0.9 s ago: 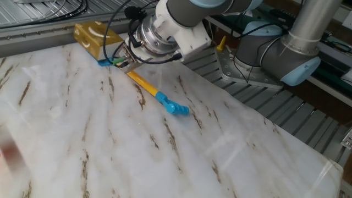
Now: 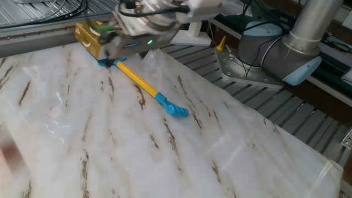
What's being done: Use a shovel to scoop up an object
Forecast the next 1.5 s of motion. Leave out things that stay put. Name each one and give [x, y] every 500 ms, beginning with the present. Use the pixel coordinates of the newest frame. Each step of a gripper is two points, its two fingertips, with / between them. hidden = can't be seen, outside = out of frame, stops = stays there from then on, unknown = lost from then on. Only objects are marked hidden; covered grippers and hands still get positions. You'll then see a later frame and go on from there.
robot gripper: [108, 68]/[142, 59] [91, 91]/[135, 97] [98, 100]/[140, 115] [116, 106]/[150, 131]

